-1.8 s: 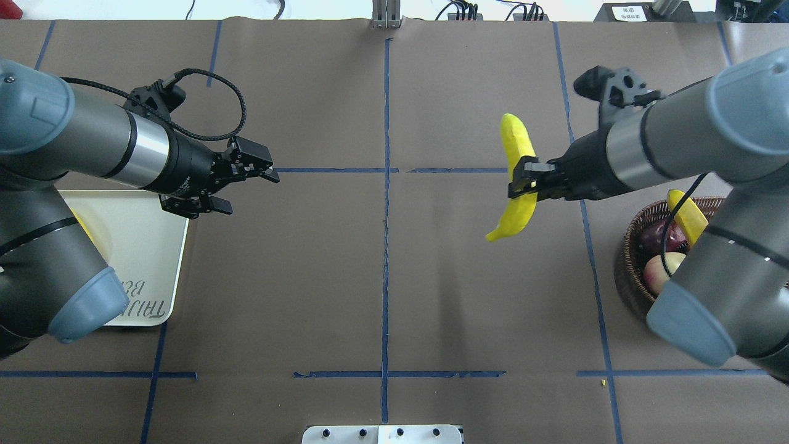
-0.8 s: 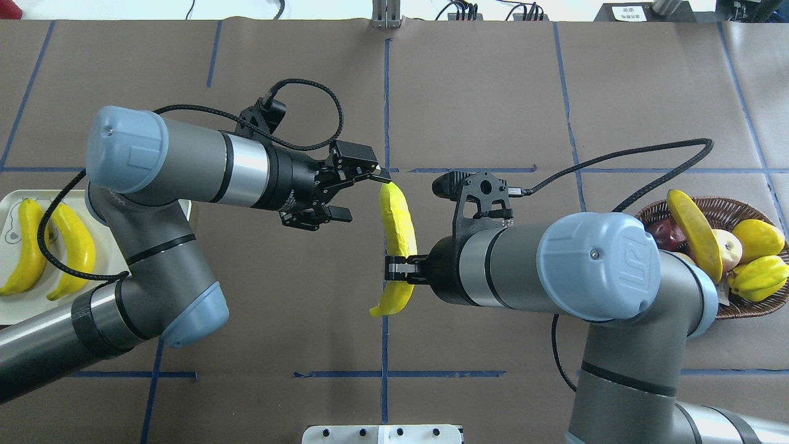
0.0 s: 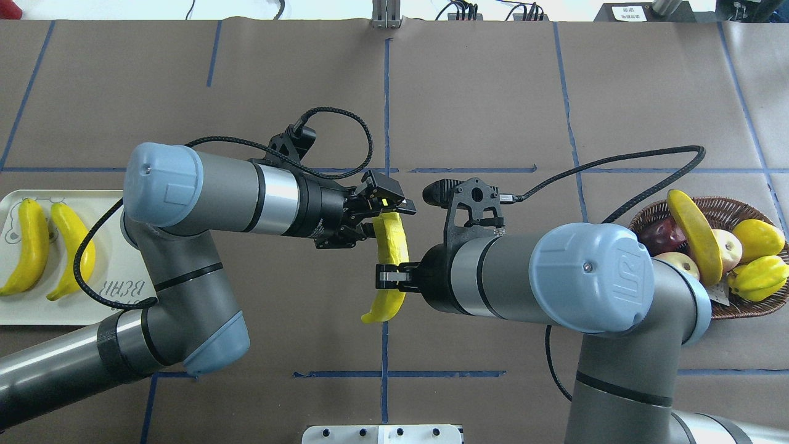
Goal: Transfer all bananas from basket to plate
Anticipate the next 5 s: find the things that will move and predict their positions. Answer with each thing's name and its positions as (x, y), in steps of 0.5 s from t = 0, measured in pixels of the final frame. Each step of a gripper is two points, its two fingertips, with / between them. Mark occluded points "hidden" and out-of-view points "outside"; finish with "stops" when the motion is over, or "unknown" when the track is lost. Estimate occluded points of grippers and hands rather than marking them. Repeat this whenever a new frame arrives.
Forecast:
bright yellow banana: (391, 255) (392, 254) (339, 233) (230, 230) (146, 243) (114, 250) stops
robot's left gripper: (381, 233)/(411, 206) (391, 224)/(404, 213) (347, 204)/(359, 193) (215, 201)/(230, 194) (129, 226)/(145, 221) (105, 226)/(124, 221) (94, 224)/(142, 215) (128, 219)/(176, 206) (170, 217)/(216, 200) (181, 221)/(227, 204) (183, 222)/(229, 205)
robot's right gripper: (379, 278)/(400, 278) (368, 277)/(415, 278) (376, 271)/(433, 274) (429, 256)/(484, 261) (451, 234)/(504, 241) (465, 228)/(518, 236) (516, 231)/(568, 236) (605, 256)/(658, 251) (675, 249)/(729, 239) (692, 254)/(745, 244) (696, 257)/(744, 249)

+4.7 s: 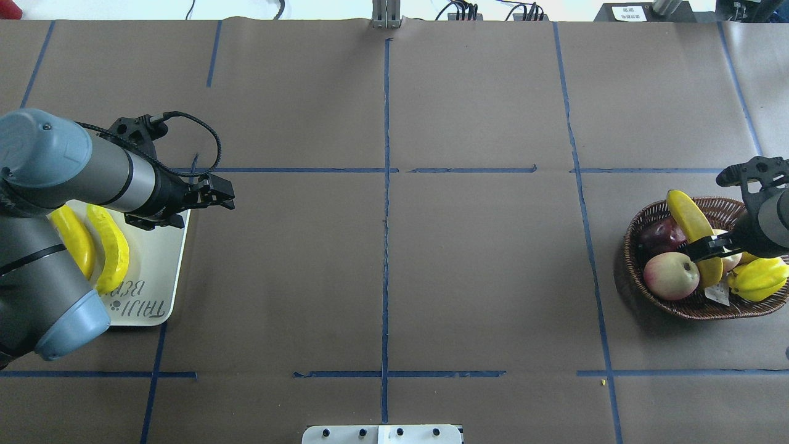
darker yellow banana: (698, 236) (698, 236) (698, 236) (719, 229) (743, 218) (709, 204) (567, 172) (504, 200) (441, 228) (397, 247) (387, 253)
robot's left gripper: (182, 222)/(228, 205) (184, 223)/(230, 206) (186, 222)/(231, 206) (186, 222)/(231, 205) (187, 223)/(233, 206) (206, 219)/(252, 202) (276, 220)/(315, 191) (317, 214)/(350, 176) (341, 218)/(375, 182) (357, 236)/(392, 201) (378, 246)/(412, 214)
robot's right gripper: (695, 256)/(745, 247) (698, 258)/(741, 250) (699, 259)/(741, 251) (705, 257)/(729, 253) (730, 243)/(752, 240) (727, 204)/(747, 203) (543, 189)/(564, 191) (417, 243)/(435, 245) (394, 262)/(412, 264) (384, 273)/(402, 274) (374, 279)/(393, 279)

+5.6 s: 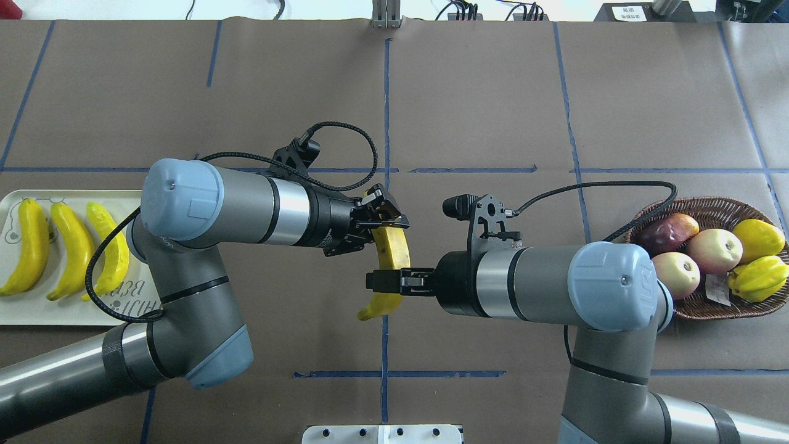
darker yellow banana: (390, 254) (305, 246) (221, 238) (153, 234) (149, 243) (145, 253) stops
robot's left gripper: (391, 234)/(403, 223) (357, 210)/(369, 199) (224, 187)/(237, 179) (160, 219)/(174, 212) (159, 236)/(174, 230) (143, 239)/(163, 233) (119, 241)/(164, 231) (95, 216)/(141, 206) outside/(39, 200) outside outside
robot's right gripper: (369, 281)/(400, 281) (365, 278)/(412, 278) (392, 275)/(437, 276) (413, 260)/(458, 263) (418, 252)/(463, 256) (419, 250)/(464, 254) (435, 238)/(480, 244) (554, 177)/(601, 181) (722, 148)/(769, 136) outside outside

